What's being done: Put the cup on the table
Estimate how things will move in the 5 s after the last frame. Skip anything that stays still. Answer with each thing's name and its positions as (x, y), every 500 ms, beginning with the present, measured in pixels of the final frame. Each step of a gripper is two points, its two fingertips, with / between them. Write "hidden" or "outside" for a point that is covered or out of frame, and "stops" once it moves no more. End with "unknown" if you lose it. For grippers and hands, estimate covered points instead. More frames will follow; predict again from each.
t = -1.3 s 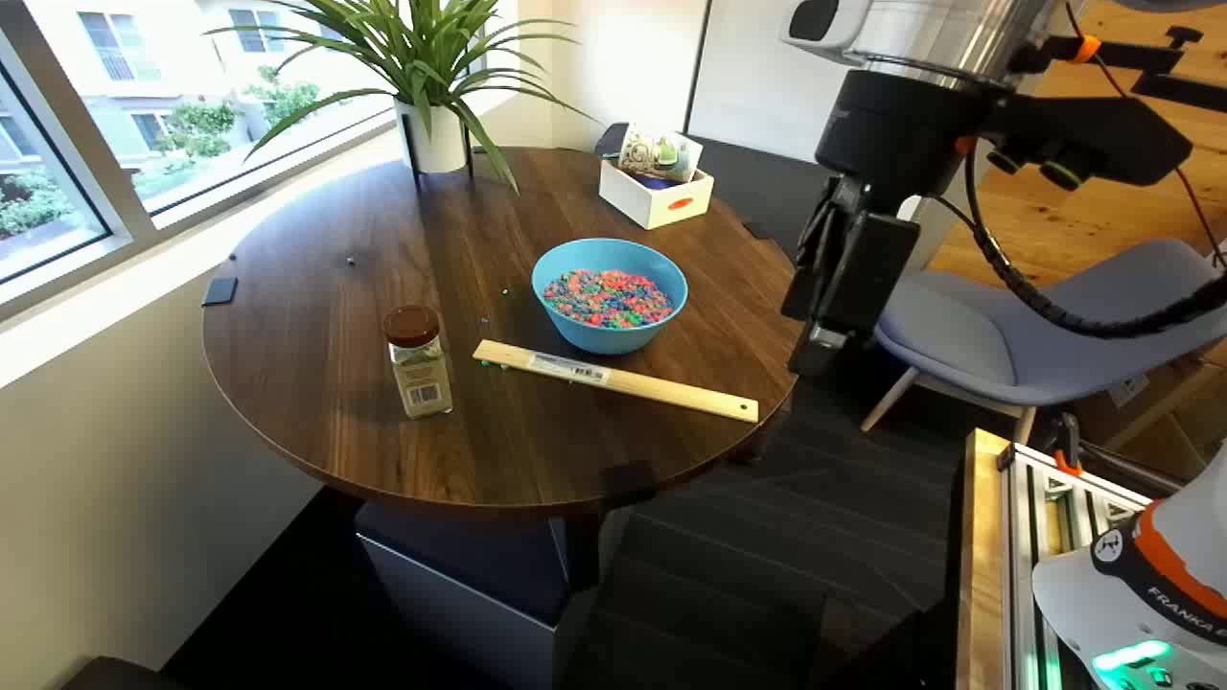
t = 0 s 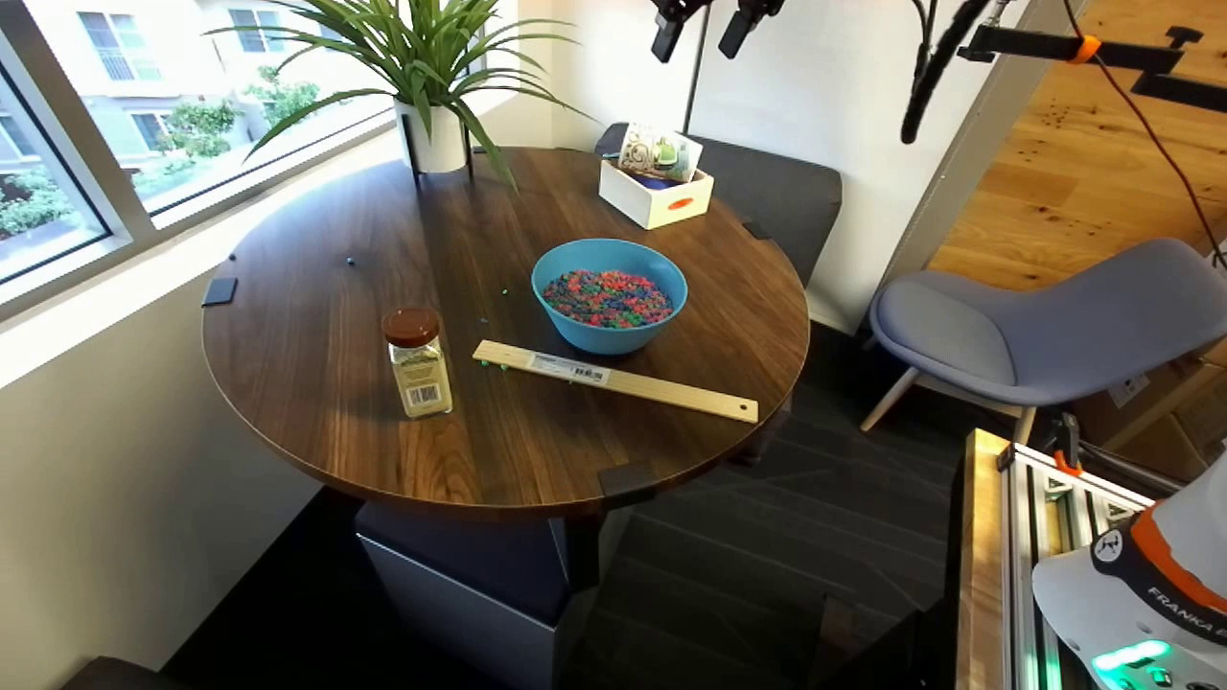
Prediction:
gripper: (723, 50)/(661, 55) (720, 24)/(648, 37) (750, 31)/(679, 51) (774, 51)/(710, 83) (768, 55)/(702, 83) (712, 82)/(650, 92) (690, 97)/(633, 101) (686, 100)/(629, 103) (671, 117)/(616, 117) (683, 132)/(636, 134) (683, 127)/(666, 129)

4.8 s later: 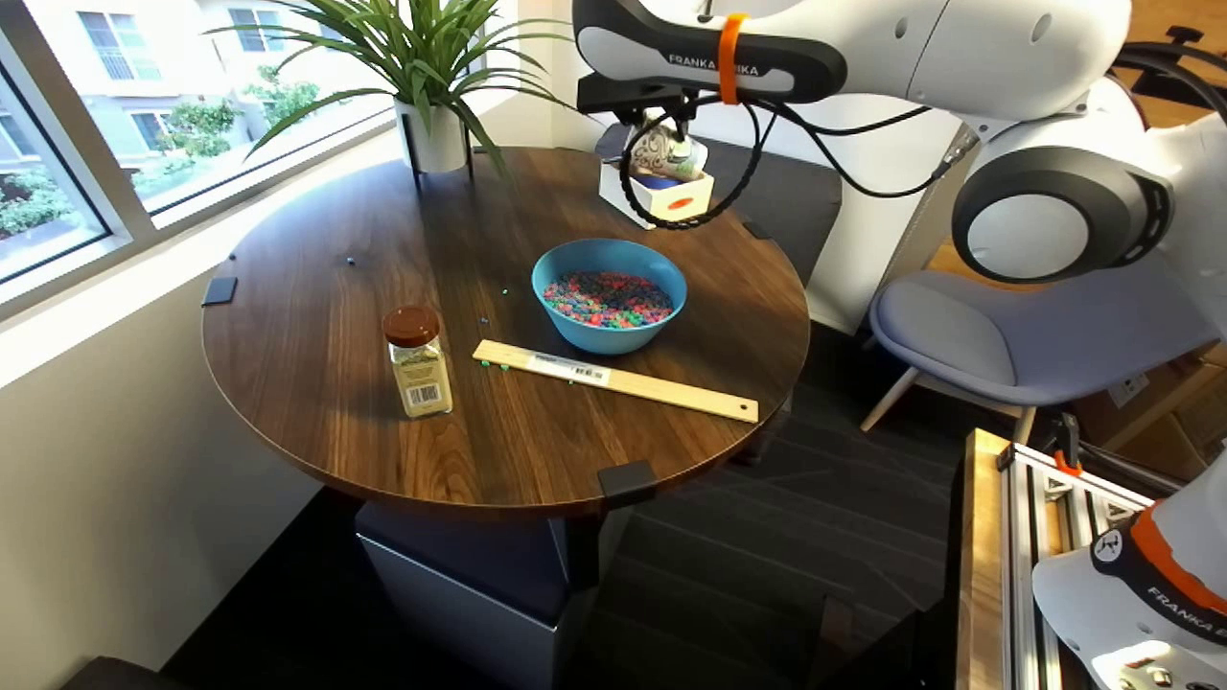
patterned paper cup: (656, 161) (663, 138) (667, 102) (639, 79) (612, 95) (614, 105) (613, 109) (609, 116) (605, 123) (604, 154) (604, 195)
dark green utensil: (640, 171) (647, 138) (655, 103) (625, 73) (595, 78) (600, 85) (601, 90) (597, 96) (592, 102) (591, 136) (592, 181)
gripper: (684, 132)/(654, 135) (685, 118)/(684, 118) (701, 78)/(699, 78) (670, 56)/(669, 56) (635, 85)/(633, 85) (638, 99)/(637, 99) (644, 88)/(643, 88) (636, 106)/(636, 106) (624, 108)/(623, 108) (601, 140)/(601, 141) (597, 183)/(598, 183)

